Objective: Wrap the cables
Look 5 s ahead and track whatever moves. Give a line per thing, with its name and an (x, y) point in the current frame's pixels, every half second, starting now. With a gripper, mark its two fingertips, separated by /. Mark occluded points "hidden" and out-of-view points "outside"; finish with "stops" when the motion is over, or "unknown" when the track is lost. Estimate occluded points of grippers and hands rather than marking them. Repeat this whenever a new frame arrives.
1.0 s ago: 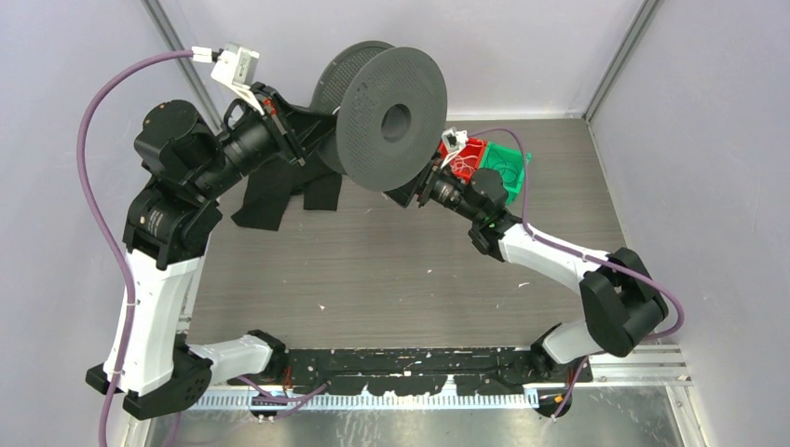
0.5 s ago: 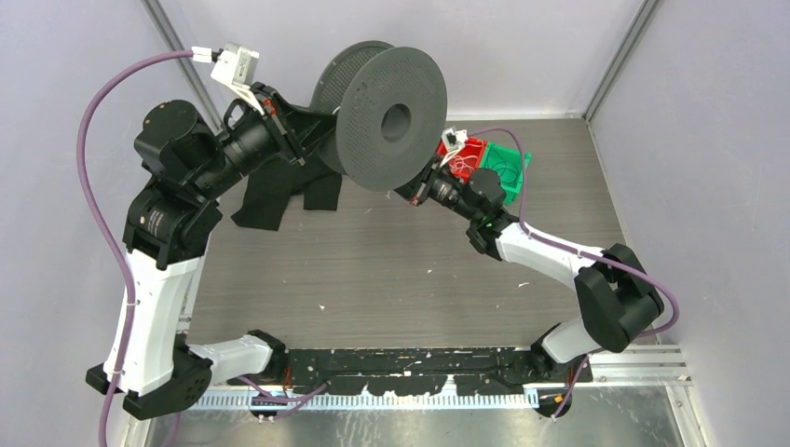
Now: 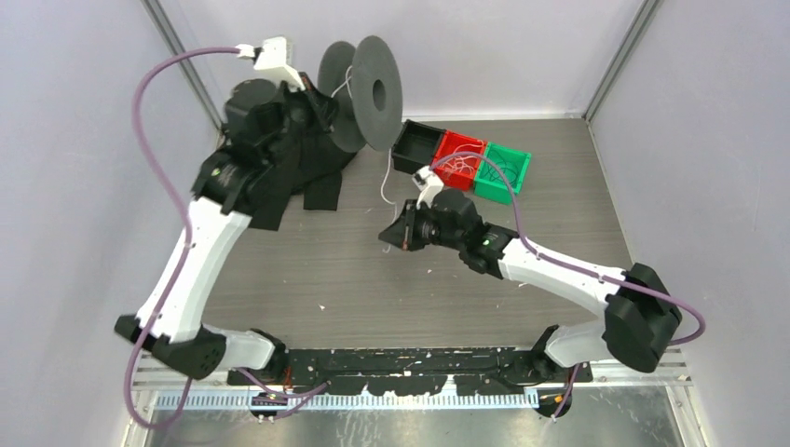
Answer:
dark grey spool: (360, 95) (376, 154) (374, 198) (374, 215) (382, 159) (368, 164) (357, 178) (355, 192) (352, 209) (362, 239) (350, 253)
thin white cable: (386, 162) (379, 173) (390, 168) (397, 182) (383, 167) (364, 175) (357, 182) (358, 191) (357, 199) (363, 230) (355, 245)
robot's left gripper: (334, 100)/(335, 100) (356, 148)/(357, 148) (352, 190)/(353, 191) (349, 204)/(349, 204) (351, 157)/(352, 157) (341, 164)/(342, 164) (337, 158)/(338, 158) (345, 168)/(347, 169) (349, 181)/(350, 182) (363, 205)/(364, 206) (360, 222)/(360, 223)
robot's right gripper: (382, 235)/(382, 235) (383, 206)/(383, 206) (428, 148)/(428, 148) (442, 170)/(442, 170) (416, 210)/(416, 210) (377, 222)/(377, 222) (353, 221)/(353, 221) (346, 225)/(348, 225) (344, 221)/(344, 221) (355, 247)/(355, 247) (365, 231)/(365, 231)

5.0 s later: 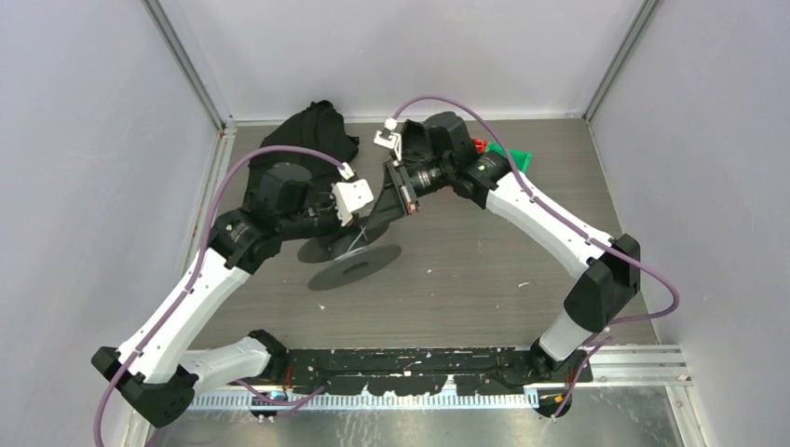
dark grey spool: (349, 254) (349, 255) (350, 256) (352, 252) (353, 253) (376, 259) (444, 245) (504, 245) (545, 254) (561, 269) (565, 273)
thin white cable: (354, 246) (357, 248) (356, 252) (360, 248) (364, 248) (380, 241) hidden hidden hidden hidden hidden
robot's left gripper: (359, 225)/(359, 226) (358, 228)/(359, 229) (358, 229)/(358, 230) (359, 225)/(359, 226) (358, 225)/(358, 226) (382, 229)/(383, 230) (438, 213)/(439, 214) (492, 218)/(493, 218) (527, 231)/(531, 230) (509, 240)/(525, 239) (485, 232)/(503, 237)
robot's right gripper: (366, 228)/(366, 228) (369, 230)/(369, 230) (380, 248)/(382, 247) (381, 247)/(385, 245) (404, 220)/(413, 217) (477, 184)/(506, 191) (516, 178)/(550, 193) (538, 179)/(576, 196) (547, 179)/(588, 196) stops

